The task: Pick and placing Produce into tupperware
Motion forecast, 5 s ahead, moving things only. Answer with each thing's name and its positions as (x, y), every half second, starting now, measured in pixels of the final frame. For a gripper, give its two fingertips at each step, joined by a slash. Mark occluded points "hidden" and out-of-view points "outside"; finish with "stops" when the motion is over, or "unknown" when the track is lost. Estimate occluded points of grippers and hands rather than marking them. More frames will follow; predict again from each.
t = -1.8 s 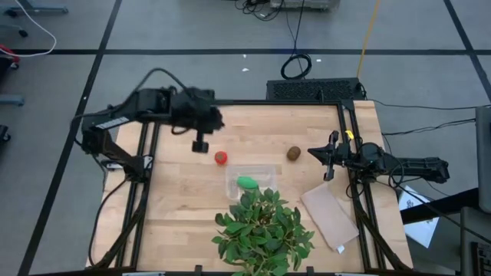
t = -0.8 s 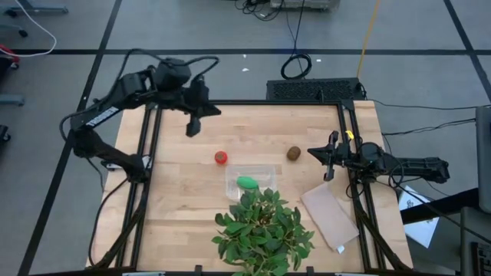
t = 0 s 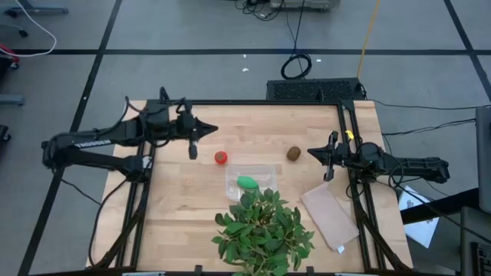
robot's left gripper: (218, 127)/(218, 127) (213, 141)/(213, 141) (203, 143)/(203, 143) (201, 148)/(201, 148) (201, 152)/(201, 152) stops
robot's right gripper: (308, 150)/(308, 150) (308, 150)/(308, 150) (308, 150)/(308, 150) (308, 150)/(308, 150) (308, 150)/(308, 150) (308, 150)/(308, 150) (309, 148)/(310, 143) (310, 130)/(318, 120) (301, 145)/(303, 132) (296, 153)/(298, 139) (296, 155)/(293, 140)

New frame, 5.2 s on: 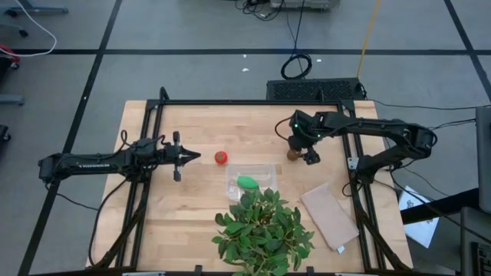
brown kiwi: (294, 153) (294, 153) (294, 153) (294, 153) hidden hidden hidden hidden hidden (292, 123) (300, 119)
robot's right gripper: (297, 156)/(292, 141) (294, 156)/(286, 142) (296, 158)/(288, 145) (296, 159)/(288, 146) (295, 163)/(287, 150) (294, 162)/(288, 151) (290, 158)/(285, 148) (287, 154)/(283, 144) (286, 148)/(282, 137) (289, 138)/(288, 125) (288, 117)/(291, 105)

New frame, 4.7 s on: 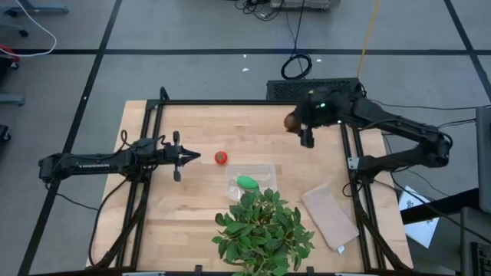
brown kiwi: (292, 123) (305, 117) (318, 118) (323, 128) (316, 135) (314, 137) (306, 138) (292, 139) (275, 146) (265, 156) (264, 168)
robot's right gripper: (287, 129)/(288, 116) (295, 117)/(298, 105) (316, 124)/(318, 111) (316, 133)/(317, 121) (310, 140)/(311, 129) (308, 140)/(309, 130) (304, 140)/(305, 129) (286, 142)/(286, 132) (270, 153)/(268, 143) (261, 164)/(258, 153) (257, 173)/(254, 162)

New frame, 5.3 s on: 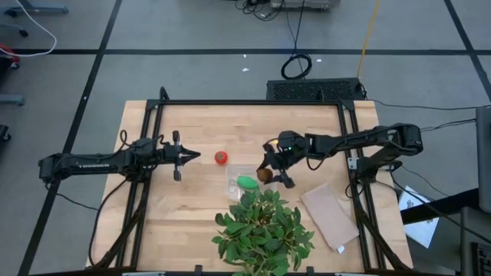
brown kiwi: (265, 175) (258, 171) (255, 170) (255, 170) (255, 170) (255, 173) (256, 176) (256, 177) (257, 177) (258, 177) hidden
robot's right gripper: (262, 182)/(256, 171) (260, 177)/(254, 166) (252, 178)/(245, 167) (258, 180)/(253, 170) (254, 177)/(252, 166) (254, 179)/(254, 169) (252, 180)/(253, 169) (253, 183)/(254, 172) (255, 183)/(256, 172) stops

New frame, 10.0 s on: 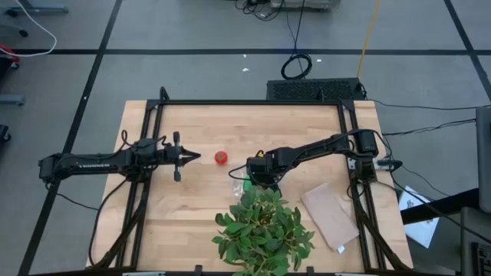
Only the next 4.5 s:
robot's right gripper: (264, 188)/(261, 177) (264, 189)/(261, 176) (263, 189)/(261, 174) (263, 187)/(260, 172) (262, 185)/(259, 170) (261, 181)/(259, 170) (259, 173)/(259, 173) (261, 172)/(261, 172) (264, 166)/(264, 166) (268, 170)/(268, 170)

